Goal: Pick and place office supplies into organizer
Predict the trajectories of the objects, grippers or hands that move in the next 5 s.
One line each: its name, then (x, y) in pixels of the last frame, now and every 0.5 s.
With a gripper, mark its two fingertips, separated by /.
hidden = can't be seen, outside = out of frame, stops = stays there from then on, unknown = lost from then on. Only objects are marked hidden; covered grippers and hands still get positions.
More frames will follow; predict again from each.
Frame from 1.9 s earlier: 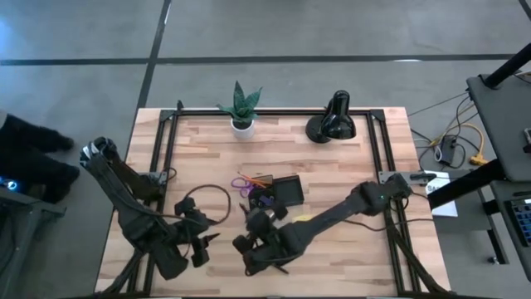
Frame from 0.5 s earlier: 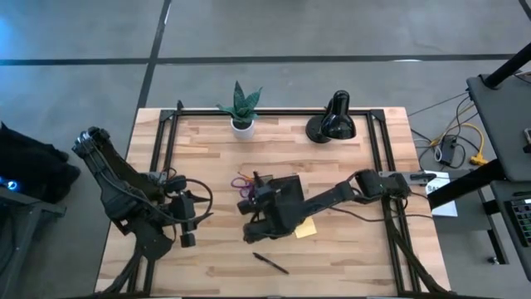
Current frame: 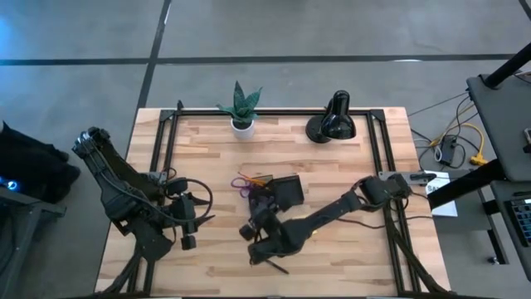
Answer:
black pen: (270, 263) hidden hidden hidden hidden hidden (257, 215) (258, 188) (261, 180) (260, 181) (259, 184)
robot's right gripper: (250, 202)/(257, 196) (258, 256)/(262, 248) (261, 258)/(264, 249) (260, 261)/(263, 253) (261, 261)/(262, 255) (263, 253)/(264, 251) (249, 210)/(251, 209) (254, 173)/(256, 172) (258, 173)/(260, 172) (256, 172)/(259, 171) (253, 175)/(255, 174)

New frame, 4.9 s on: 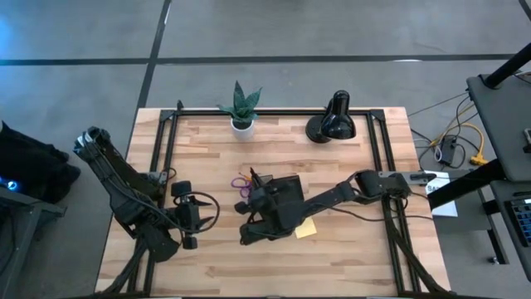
robot's right gripper: (253, 175)/(256, 174) (252, 182)/(254, 180) (250, 197)/(254, 195) (252, 232)/(255, 228) (255, 261)/(257, 254) (256, 249)/(259, 240) (258, 248)/(261, 239) (262, 244)/(262, 242) (246, 220)/(246, 219) (246, 172)/(247, 172) (258, 167)/(259, 166)

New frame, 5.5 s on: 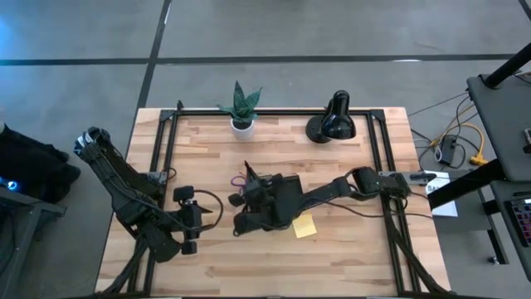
robot's left gripper: (212, 213)/(213, 224) (212, 213)/(213, 224) (212, 213)/(213, 223) (212, 213)/(213, 223) (212, 213)/(213, 224) (215, 216)/(215, 227) (213, 219)/(215, 229) (211, 244)/(212, 254) (218, 240)/(218, 251) (221, 219)/(222, 228) (218, 207)/(221, 215)
robot's right gripper: (249, 169)/(250, 169) (245, 167)/(247, 166) (252, 163)/(253, 163) (252, 173)/(253, 172) (247, 186)/(249, 184) (266, 202)/(272, 197) (307, 246)/(311, 240) (306, 259)/(310, 253) (313, 227)/(314, 221) (308, 223)/(306, 217) (304, 222)/(303, 216)

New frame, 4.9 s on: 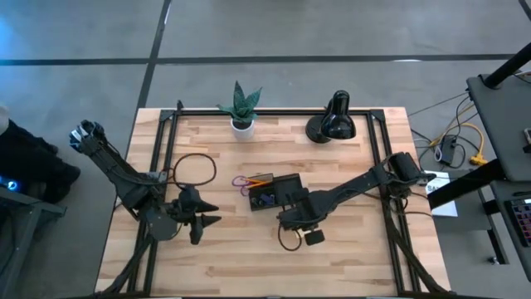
yellow sticky note pad: (304, 226) (304, 226) (304, 226) (304, 226) hidden hidden hidden hidden hidden hidden (288, 191)
robot's right gripper: (305, 222)/(303, 217) (308, 220)/(306, 215) (305, 218)/(304, 214) (301, 216)/(301, 216) (299, 204)/(299, 204) (297, 183)/(297, 183) (291, 179)/(291, 179) (292, 183)/(292, 183) (291, 184)/(291, 183) (283, 188)/(282, 179) (261, 186)/(265, 177)

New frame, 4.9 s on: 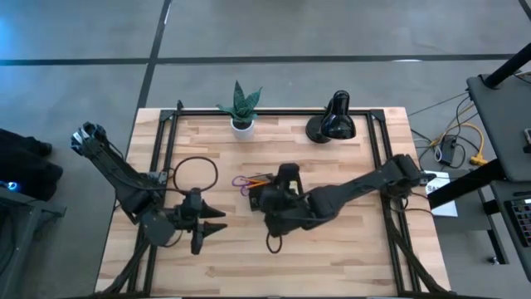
robot's left gripper: (225, 214)/(227, 223) (219, 232)/(217, 242) (210, 252)/(206, 262) (209, 271)/(198, 281) (219, 221)/(210, 231) (236, 176)/(230, 184) (227, 162)/(224, 170) (213, 169)/(210, 176) (209, 175)/(206, 181) stops
robot's right gripper: (265, 184)/(267, 175) (255, 205)/(261, 195) (246, 234)/(250, 223) (214, 274)/(213, 264) (254, 234)/(253, 225) (302, 199)/(300, 192) (334, 183)/(331, 177) (332, 186)/(331, 180) (329, 173)/(330, 167) (328, 186)/(327, 181) (330, 191)/(329, 186)

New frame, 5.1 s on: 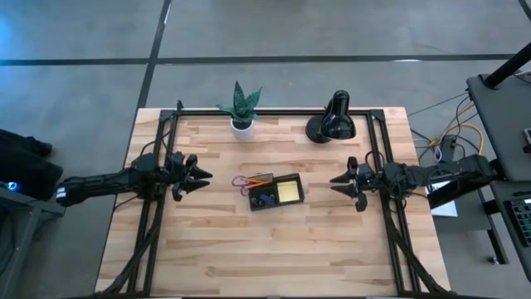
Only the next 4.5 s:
robot's right gripper: (330, 188)/(329, 183) (330, 185)/(329, 180) (330, 184)/(329, 180) (337, 189)/(335, 184) (340, 192)/(338, 188) stops

